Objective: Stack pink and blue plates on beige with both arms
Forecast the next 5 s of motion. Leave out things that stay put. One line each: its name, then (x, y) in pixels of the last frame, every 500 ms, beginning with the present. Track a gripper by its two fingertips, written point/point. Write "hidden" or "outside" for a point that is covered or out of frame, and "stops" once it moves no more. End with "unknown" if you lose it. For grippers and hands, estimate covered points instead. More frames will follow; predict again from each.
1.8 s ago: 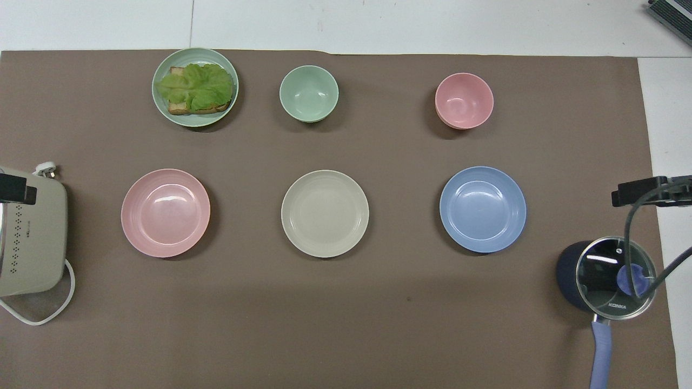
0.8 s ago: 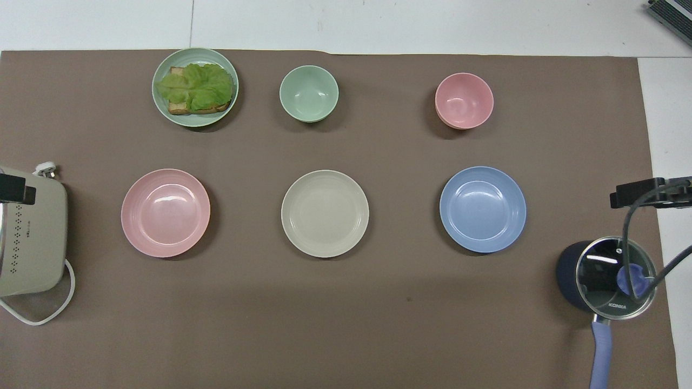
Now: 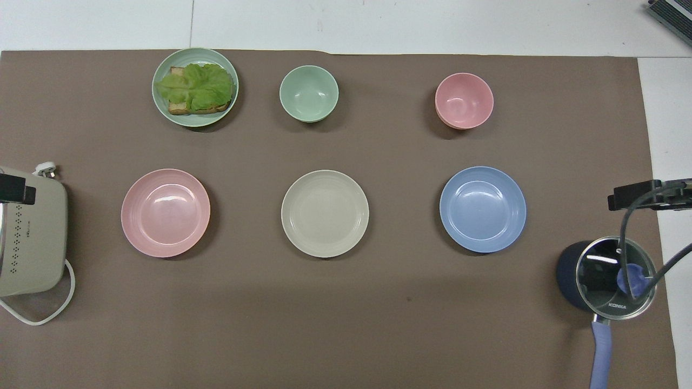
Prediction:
pink plate: (165, 213) (165, 213) (165, 213) (165, 213) (165, 213) (165, 213) (165, 213) (166, 213) (168, 213) (171, 208) (227, 210)
robot's left gripper: (25, 195)/outside (26, 196)/outside (34, 199)/outside (55, 196)/outside (76, 195)/(21, 201) (110, 202)/(63, 207) (137, 209)/(97, 214) (147, 221)/(110, 226) (134, 220)/(125, 221) (126, 208)/(124, 209) (178, 201)/(176, 202)
robot's right gripper: (675, 203)/(614, 203) (675, 204)/(614, 203) (675, 204)/(614, 204) (674, 204)/(613, 204) (666, 203)/(607, 203) (627, 198)/(575, 198) (618, 196)/(567, 197) (604, 189)/(555, 189) (586, 184)/(540, 185) (564, 184)/(522, 185) (539, 196)/(501, 198)

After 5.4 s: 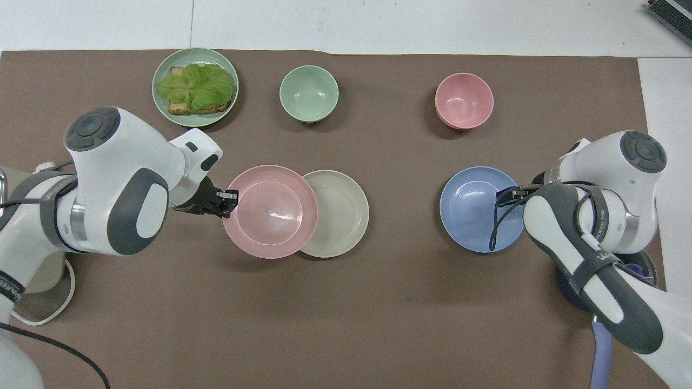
pink plate: (270, 212) (312, 227) (319, 222) (320, 218) (325, 214) stops
blue plate: (482, 210) (482, 210) (476, 204) (476, 200) (480, 191) (487, 188) (449, 188) (384, 191) (335, 198) (328, 204) (327, 209)
robot's left gripper: (227, 211)/(225, 211) (268, 223)/(265, 223) (277, 217)/(275, 217) (289, 216)/(263, 216) (259, 191)/(219, 195) (166, 161)/(122, 165) (109, 152)/(55, 153) (78, 156)/(18, 158) stops
robot's right gripper: (536, 201)/(500, 203) (526, 203)/(504, 204) (516, 201)/(513, 201) (520, 191)/(518, 191) (533, 183)/(531, 183) (547, 178)/(545, 179) (484, 184)/(481, 184) (411, 193)/(409, 193) (376, 198)/(374, 198) (373, 204)/(371, 204) (371, 208)/(369, 208)

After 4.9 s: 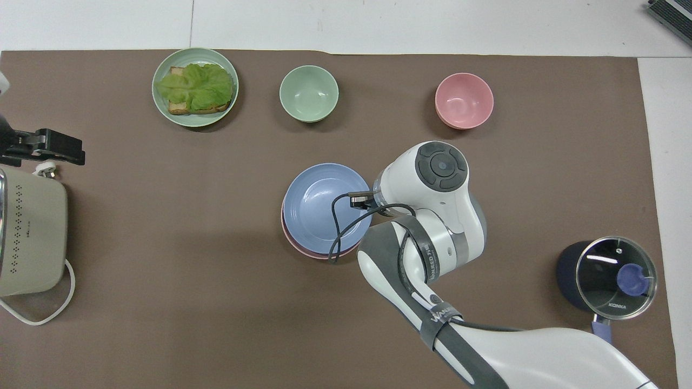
robot's right gripper: (372, 207)/(370, 207) (370, 209)/(365, 209) (395, 192)/(363, 190) (468, 161)/(424, 159) (506, 154)/(457, 150) (578, 164)/(519, 155) (665, 179)/(601, 164) (689, 190)/(625, 181) (676, 197)/(614, 190) (691, 202)/(626, 196) outside/(629, 196)

